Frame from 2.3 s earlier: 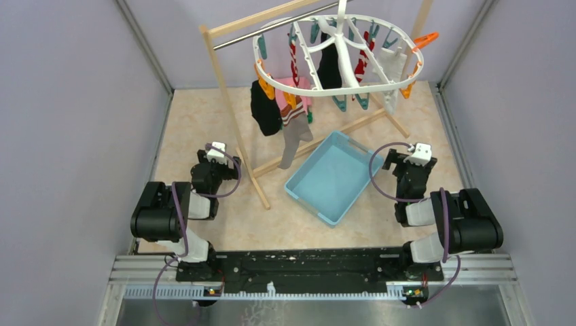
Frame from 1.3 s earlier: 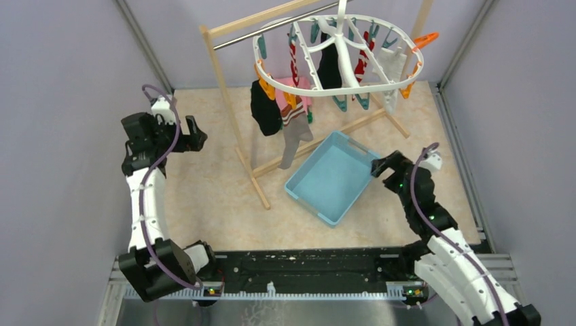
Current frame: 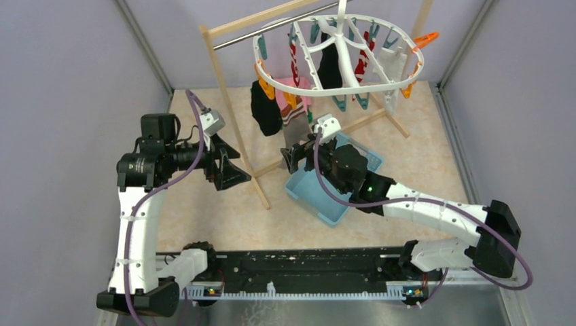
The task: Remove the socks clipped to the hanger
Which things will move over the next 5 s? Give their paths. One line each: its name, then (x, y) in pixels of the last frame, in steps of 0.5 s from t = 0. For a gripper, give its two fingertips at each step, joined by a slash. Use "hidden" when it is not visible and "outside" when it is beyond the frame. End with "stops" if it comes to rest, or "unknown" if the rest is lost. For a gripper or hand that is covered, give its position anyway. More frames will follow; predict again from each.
grey sock with striped cuff: (294, 133) (296, 133) (298, 147) (298, 158) (295, 160) (292, 167) (291, 166) (292, 163) stops
black sock: (265, 109) (265, 108) (265, 108) (269, 112) (278, 122) (276, 125) (275, 121) (274, 122) (271, 115) (271, 112) (268, 109)
red and white striped sock: (293, 63) (293, 63) (293, 68) (291, 71) (283, 69) (283, 77) (284, 70) (286, 78) (287, 73) (290, 70) (294, 68)
black sock: (329, 63) (329, 63) (329, 66) (324, 64) (314, 61) (314, 71) (315, 64) (317, 69) (321, 69) (324, 68) (327, 68)
red and white striped sock: (364, 58) (364, 58) (363, 61) (358, 61) (344, 61) (344, 70) (345, 63) (348, 66) (353, 59) (360, 59) (363, 60)
white sock: (390, 76) (390, 76) (390, 78) (386, 72) (378, 61) (379, 68) (379, 66) (381, 72) (384, 72) (387, 75) (392, 78)
robot's left gripper: (240, 156)/(250, 175) (256, 143)/(266, 161) (267, 136)/(277, 153) (274, 125)/(283, 142) (276, 133)/(285, 150) (275, 165)/(282, 180) (281, 175)/(281, 175) (284, 170)/(284, 170) (286, 171)/(286, 171) stops
robot's right gripper: (281, 149)/(307, 136) (285, 140)/(291, 136) (296, 148)/(297, 148) (297, 159)/(297, 159) (288, 162)/(288, 161) (285, 164)/(285, 163) (286, 168)/(291, 163) (297, 132)/(317, 122) (290, 110)/(311, 99) (296, 102)/(302, 99) (294, 98)/(308, 91)

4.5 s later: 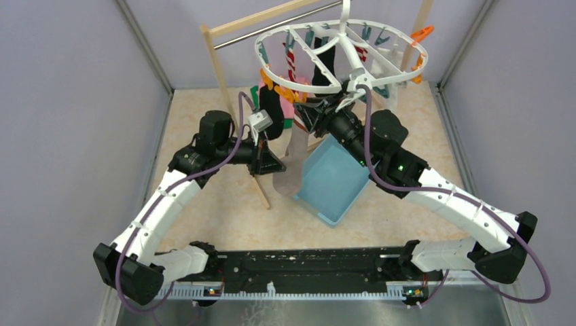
white round clip hanger: (341, 53) (342, 53) (342, 52) (342, 52) (343, 53) (344, 52) (347, 51) (349, 50) (348, 50) (353, 51) (361, 51)
grey sock with striped cuff: (292, 160) (294, 158) (295, 159) (297, 160) (298, 160) (299, 167) (302, 180) (312, 187) (328, 180) stops
black sock: (271, 112) (268, 109) (267, 105) (269, 107) (273, 112) (276, 112) (277, 111) (281, 113) (292, 118) (297, 127) (310, 131)
red and white striped sock: (291, 69) (294, 68) (298, 63) (295, 64) (292, 68) (293, 69) (295, 69) (295, 71) (288, 71) (293, 75) (297, 85)
red and white striped sock: (360, 59) (364, 60) (367, 59) (364, 58) (360, 59) (361, 60) (362, 61) (357, 61) (344, 63) stops
white sock: (387, 75) (392, 78) (394, 76) (390, 73) (388, 74) (389, 73) (391, 70) (389, 65) (380, 59) (379, 55) (371, 54)
robot's left gripper: (286, 168)/(286, 168) (289, 169)/(289, 169) (290, 170)/(290, 170) (292, 171)/(292, 171) (293, 171)/(293, 171) (293, 172)/(293, 172) (294, 172)/(294, 172) (321, 176)/(321, 176) (324, 163)/(329, 188) (290, 186)/(290, 214) (282, 160)/(294, 185)
robot's right gripper: (295, 102)/(303, 99) (294, 98)/(308, 91) (285, 101)/(304, 92) (287, 110)/(307, 99) (285, 101)/(303, 92) (290, 96)/(300, 91) (298, 93)/(301, 92) (322, 90)/(325, 89) (335, 93)/(339, 92) (349, 101)/(353, 100) (357, 105)/(373, 104)

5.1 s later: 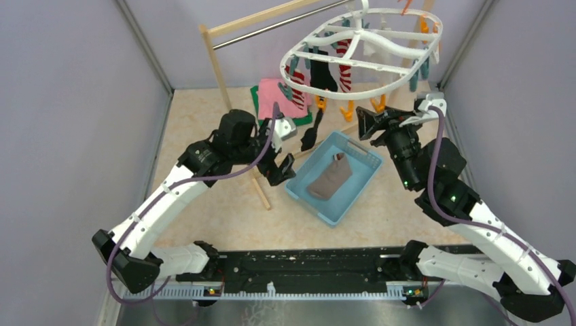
black sock: (312, 131) (334, 130) (356, 129) (352, 134) (331, 144) (331, 145) (330, 146) (329, 148) (329, 147) (329, 147) (334, 149)
red and white striped sock: (297, 86) (304, 102) (312, 116) (308, 116) (300, 103) (295, 100) (292, 98) (289, 97) (289, 96) (290, 98) (293, 102)
black sock: (321, 71) (312, 77) (301, 81) (300, 80) (306, 75) stops
red and white striped sock: (345, 62) (330, 65) (316, 67) (315, 71) (323, 76) (324, 71) (321, 71) (318, 71) (319, 70) (321, 68) (313, 71)
white sock: (370, 54) (359, 56) (344, 56) (344, 59) (354, 66) (356, 65) (353, 65) (350, 66) (351, 65) (353, 63) (344, 61)
robot's left gripper: (281, 151)/(295, 174) (290, 136)/(304, 157) (293, 138)/(305, 158) (297, 143)/(307, 163) (312, 152)/(319, 171) (319, 147)/(325, 168) (311, 139)/(318, 163) (320, 152)/(322, 168) (324, 159)/(324, 160) (325, 159)/(325, 159) (331, 164)/(331, 164)
robot's right gripper: (359, 107)/(379, 105) (348, 124)/(374, 119) (345, 134)/(364, 129) (344, 135)/(345, 135) (329, 139)/(329, 139) (327, 141)/(327, 140) (326, 144)/(326, 144) (324, 145)/(325, 144) (324, 144)/(325, 143) (330, 129)/(346, 122) (336, 107)/(351, 102)

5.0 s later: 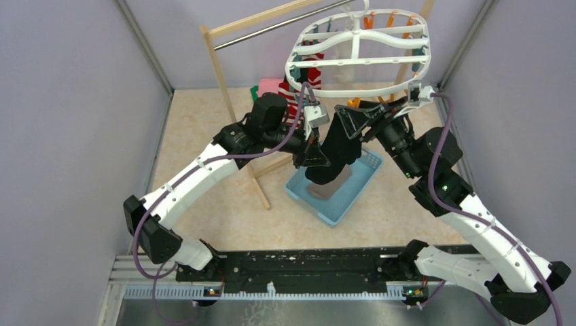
white round clip hanger: (358, 52) (358, 52) (357, 52) (357, 52) (360, 52) (363, 51) (363, 51) (363, 51) (366, 51) stops
black sock: (335, 150) (335, 149) (335, 149) (333, 157) (330, 176) (327, 195) stops
red and white striped sock: (293, 103) (293, 103) (293, 103) (294, 102) (294, 102) (295, 101) (302, 107) (308, 115) (316, 120) (314, 117) (307, 115)
black sock: (303, 77) (304, 77) (304, 77) (303, 77) (302, 78) (300, 78) (298, 82) stops
red and white striped sock: (312, 71) (314, 70) (317, 69) (317, 69) (315, 71) (312, 72) (304, 72) (290, 72) (295, 73) (303, 72) (306, 73)
white sock: (343, 61) (346, 62) (350, 63) (350, 63) (348, 62) (346, 61) (334, 58) (319, 54) (322, 53) (329, 52) (334, 56)
robot's left gripper: (330, 163)/(330, 163) (330, 161)/(330, 161) (330, 161)/(330, 161) (330, 162)/(330, 162) (329, 162)/(329, 162) (325, 156)/(332, 180) (297, 159)/(306, 185) (288, 126)/(304, 141) (307, 136)/(307, 136) (309, 140)/(314, 148) (292, 130)/(306, 147)
robot's right gripper: (337, 105)/(353, 100) (336, 98)/(349, 94) (332, 102)/(348, 96) (332, 98)/(340, 94) (344, 95)/(349, 93) (355, 95)/(361, 93) (374, 96)/(381, 96) (390, 93)/(396, 94) (378, 96)/(402, 98) (352, 131)/(379, 126) (337, 152)/(362, 145)

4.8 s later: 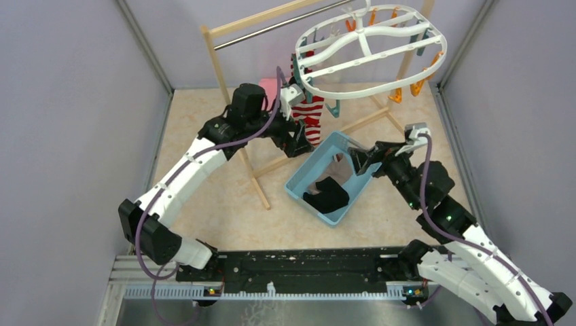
white round clip hanger: (371, 50) (367, 50) (361, 51) (356, 52) (370, 48) (369, 45) (364, 43) (370, 47) stops
red and white striped sock: (309, 117) (305, 113) (296, 109) (294, 114) (315, 131) (331, 141) (342, 146) (338, 147) (336, 148) (335, 145) (335, 142)
black sock: (300, 86) (297, 85) (301, 80) (308, 85) (304, 89) (305, 99) (309, 112) (304, 106) (302, 101) stops
red and white striped sock: (302, 74) (311, 72) (313, 73) (319, 76) (321, 74) (303, 83) (282, 95) (285, 96) (290, 93) stops
white sock: (329, 54) (341, 58) (344, 64) (353, 66) (353, 60) hidden hidden (306, 59) (308, 53) stops
robot's left gripper: (299, 130)/(313, 147) (278, 134)/(292, 150) (275, 141)/(288, 158) (274, 141)/(288, 158) (275, 136)/(290, 152) (290, 124)/(301, 140) (321, 118)/(328, 134) (321, 143)/(328, 156) (324, 157)/(326, 163) (326, 160)/(326, 160) (327, 157)/(327, 157)
robot's right gripper: (349, 147)/(375, 142) (316, 155)/(338, 143) (300, 126)/(318, 115) (290, 117)/(291, 117) (315, 138)/(316, 138) (337, 153)/(337, 153) (335, 156)/(335, 156) (332, 158)/(332, 158) (331, 158)/(331, 157) (332, 155)/(334, 153) (331, 144)/(341, 137)

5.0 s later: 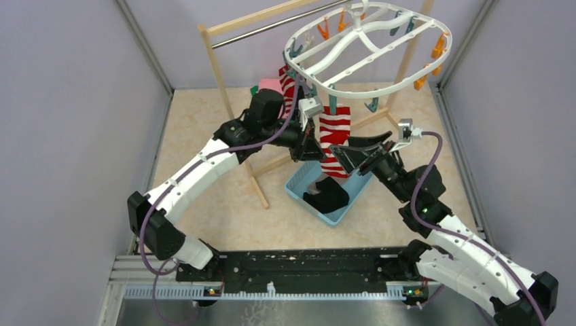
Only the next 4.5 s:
red and white striped sock: (335, 141) (329, 137) (327, 137) (333, 140) (348, 146) (351, 149) (344, 148) (333, 149) (326, 149) (327, 158)
black sock: (299, 97) (295, 97) (294, 96) (297, 97) (300, 101) (308, 115) (312, 118) (305, 110) (301, 103) (298, 104)
red and white striped sock: (289, 90) (291, 87) (293, 84) (292, 84) (290, 88) (286, 101) (286, 105) (287, 96) (288, 89) (286, 88)
robot's left gripper: (327, 158)/(327, 158) (326, 156)/(326, 156) (324, 158)/(324, 158) (332, 163)/(332, 163) (341, 157)/(343, 176) (313, 115)/(327, 135) (331, 105)/(340, 124) (328, 100)/(342, 114) (328, 98)/(336, 103) (329, 97)/(333, 100)
robot's right gripper: (331, 144)/(340, 136) (326, 130)/(343, 122) (324, 130)/(339, 121) (328, 129)/(345, 124) (352, 137)/(353, 137) (357, 137)/(357, 137) (348, 140)/(349, 140) (333, 143)/(334, 143) (327, 142)/(328, 142) (328, 145)/(329, 145)

